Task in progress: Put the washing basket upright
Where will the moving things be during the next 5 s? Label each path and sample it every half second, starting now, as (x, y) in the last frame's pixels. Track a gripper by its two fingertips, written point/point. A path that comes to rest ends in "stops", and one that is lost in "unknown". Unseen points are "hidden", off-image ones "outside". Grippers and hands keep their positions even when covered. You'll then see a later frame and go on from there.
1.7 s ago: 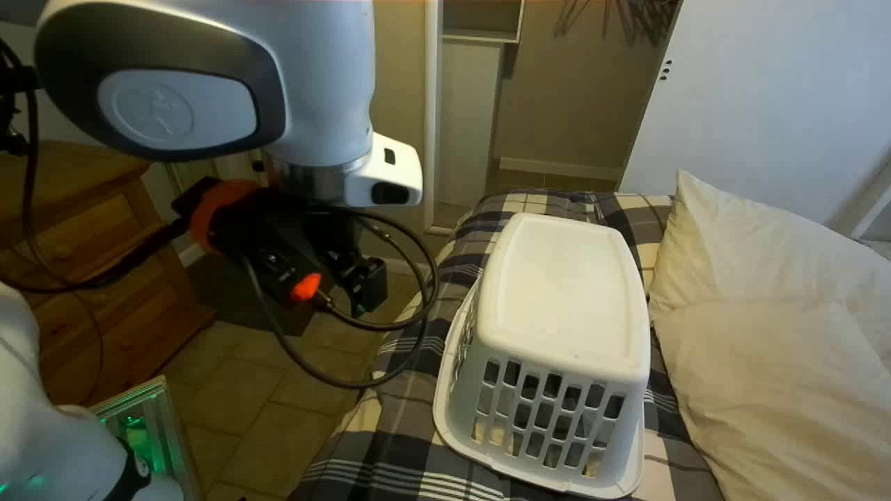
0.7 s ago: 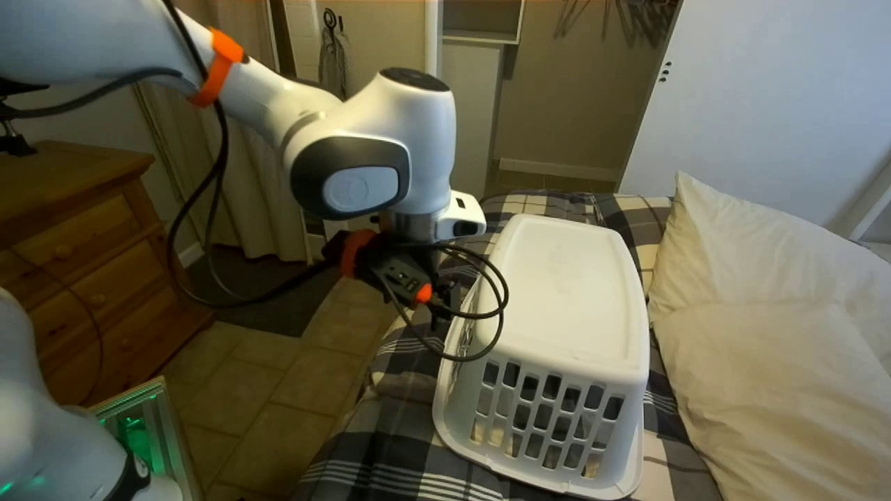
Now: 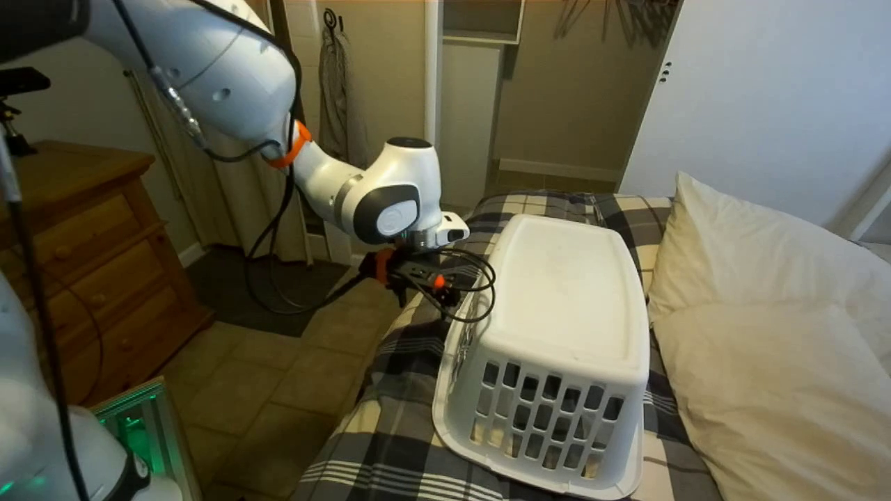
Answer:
white plastic washing basket: (547, 359) (547, 359) (547, 359) (547, 359) (547, 359) (547, 359) (549, 360) (554, 361) (569, 364) (585, 365) (591, 367)
gripper: (445, 316)/(407, 305) (456, 314)/(421, 312) (462, 311)/(429, 314) (462, 312)/(429, 315) (464, 316)/(432, 321) (464, 322)/(435, 328) (467, 332)/(439, 339) (472, 333)/(446, 344) (484, 337)/(460, 349) (482, 346)/(470, 351) (487, 348)/(471, 355)

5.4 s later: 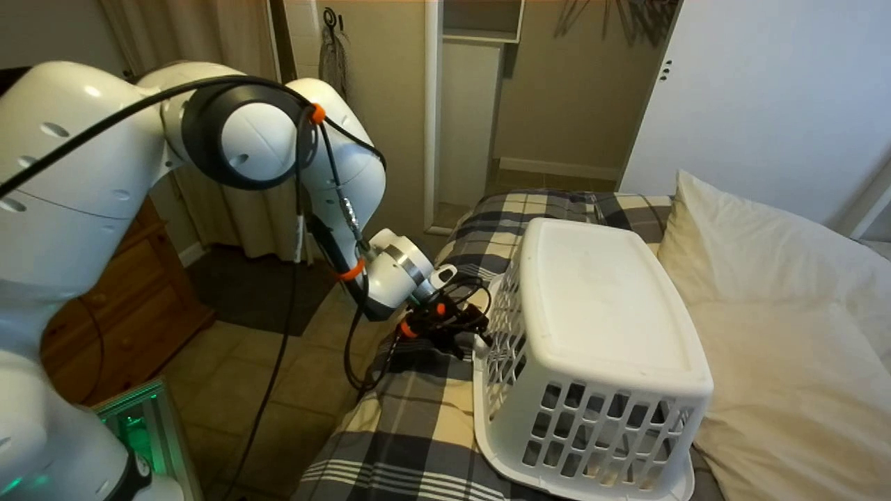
white plastic washing basket: (593, 367) (589, 367) (589, 367) (589, 367) (596, 356) (601, 333) (589, 310) (565, 306) (542, 315) (519, 325) (499, 334)
gripper: (490, 343)/(464, 355) (490, 347)/(466, 361) (493, 351)/(475, 365) (493, 353)/(478, 363) (497, 330)/(482, 339) (503, 290)/(485, 296) (511, 248)/(491, 251) (500, 234)/(479, 235) (493, 217)/(470, 220) (503, 207)/(479, 210) (529, 234)/(502, 236)

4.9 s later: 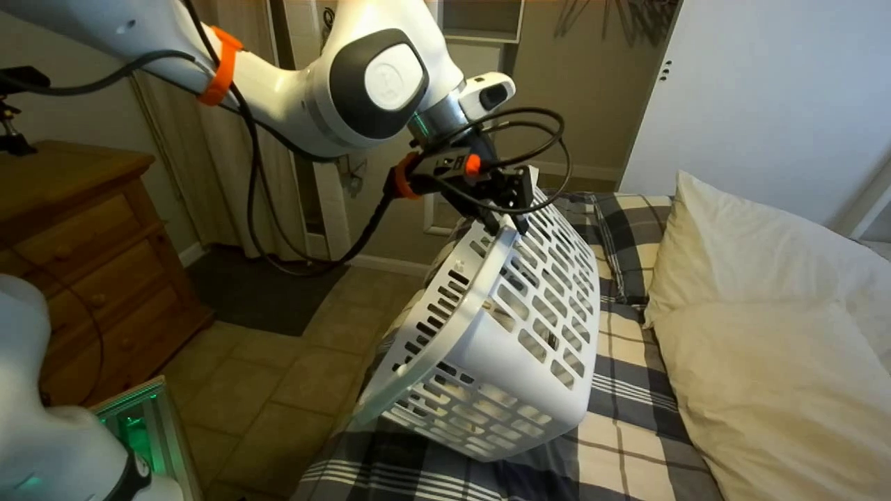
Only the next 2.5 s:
white plastic washing basket: (498, 334) (506, 338) (526, 347) (612, 370) stops
gripper: (526, 230)/(500, 232) (576, 246)/(523, 263) (607, 258)/(549, 288) (587, 232)/(536, 260) (537, 179)/(496, 197) (509, 172)/(476, 171)

